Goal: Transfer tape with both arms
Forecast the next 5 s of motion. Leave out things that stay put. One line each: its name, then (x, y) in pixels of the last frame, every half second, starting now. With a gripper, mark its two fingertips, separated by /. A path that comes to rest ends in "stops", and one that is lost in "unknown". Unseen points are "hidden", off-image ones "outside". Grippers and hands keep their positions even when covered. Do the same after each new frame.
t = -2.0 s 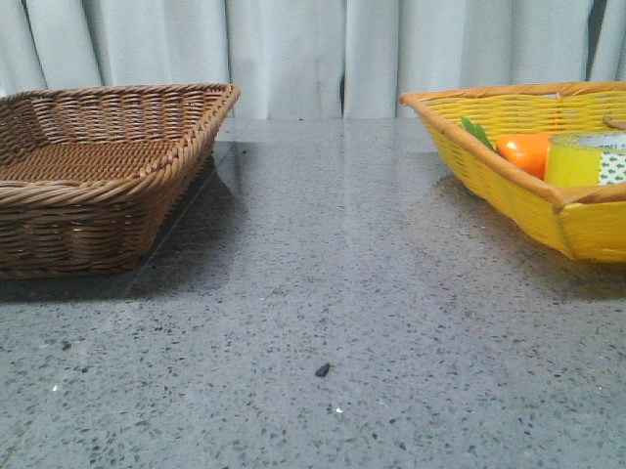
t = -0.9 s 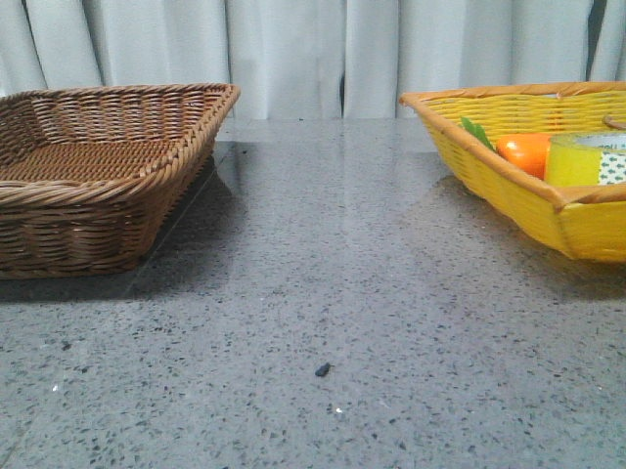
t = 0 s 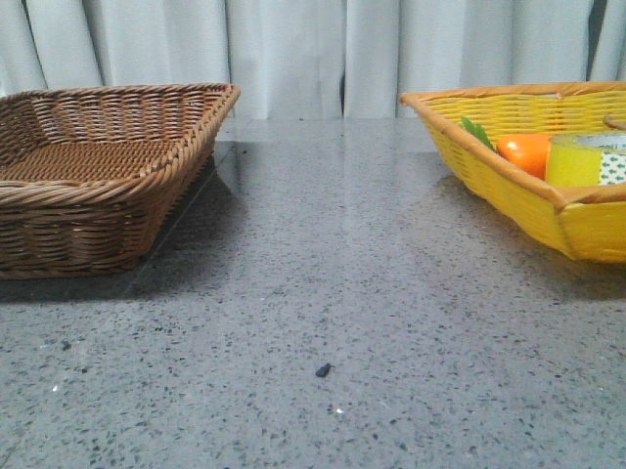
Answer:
yellow tape roll: (614, 176) (614, 176) (614, 176) (614, 176) (614, 176) (614, 176) (616, 176) (619, 178) (517, 16) (365, 163) (338, 228)
robot's right gripper: outside outside outside outside outside outside (608, 136)/outside (619, 129)/outside outside (346, 98)/(359, 99) (320, 127)/(355, 128)

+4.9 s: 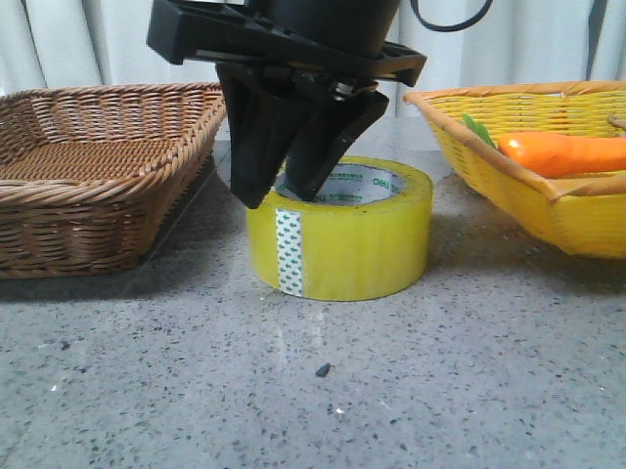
yellow tape roll: (338, 228) (338, 228) (338, 228) (338, 228) (336, 212) (325, 128) (196, 8) (73, 140) (81, 163) stops
robot's left gripper: outside outside outside (350, 106)/(414, 116) (394, 241)/(455, 272) (417, 245)/(441, 257) (278, 2)/(299, 3) (148, 141)/(166, 146) (152, 143)/(185, 153) outside outside
robot's right gripper: (321, 131)/(354, 132) outside outside outside outside outside outside outside outside outside outside

